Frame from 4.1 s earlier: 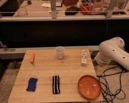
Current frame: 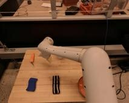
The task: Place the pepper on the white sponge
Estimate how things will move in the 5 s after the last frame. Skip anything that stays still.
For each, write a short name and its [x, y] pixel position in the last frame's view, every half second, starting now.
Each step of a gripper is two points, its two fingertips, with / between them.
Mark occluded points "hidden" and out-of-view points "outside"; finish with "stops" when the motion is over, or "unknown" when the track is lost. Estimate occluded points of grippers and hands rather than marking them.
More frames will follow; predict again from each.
robot's right gripper: [51, 62]/[40, 56] [47, 64]/[36, 59] [45, 65]/[35, 59] [45, 65]/[35, 59] [45, 65]/[35, 59] [45, 65]/[35, 59] [45, 65]/[35, 59] [45, 65]/[35, 59] [44, 64]/[36, 60] [45, 65]/[34, 59] [43, 63]/[31, 58]

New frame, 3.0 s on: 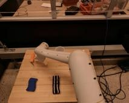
robot's right gripper: [45, 65]/[35, 59] [45, 65]/[35, 59] [44, 64]/[36, 60] [45, 65]/[34, 59] [43, 63]/[31, 58] [41, 60]/[29, 56] [40, 58]/[27, 55] [39, 58]/[27, 56] [40, 58]/[27, 56] [39, 58]/[27, 56] [39, 58]/[27, 57]

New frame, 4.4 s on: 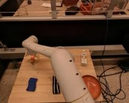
orange pepper with green stem: [32, 59] [32, 59] [32, 59] [32, 59] [32, 59] [32, 59] [32, 59] [32, 59] [32, 60] [32, 62] [32, 64]
robot's right gripper: [39, 58]/[27, 56] [39, 58]/[27, 57] [39, 58]/[27, 57] [39, 59]/[27, 58] [39, 59]/[27, 59] [39, 59]/[27, 59] [39, 59]/[27, 59] [38, 59]/[28, 58] [35, 59]/[32, 59] [34, 61]/[33, 61] [36, 63]/[32, 63]

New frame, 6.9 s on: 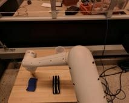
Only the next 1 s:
robot's right gripper: [33, 71]/[32, 71] [36, 74]/[28, 74] [39, 69]/[26, 69]

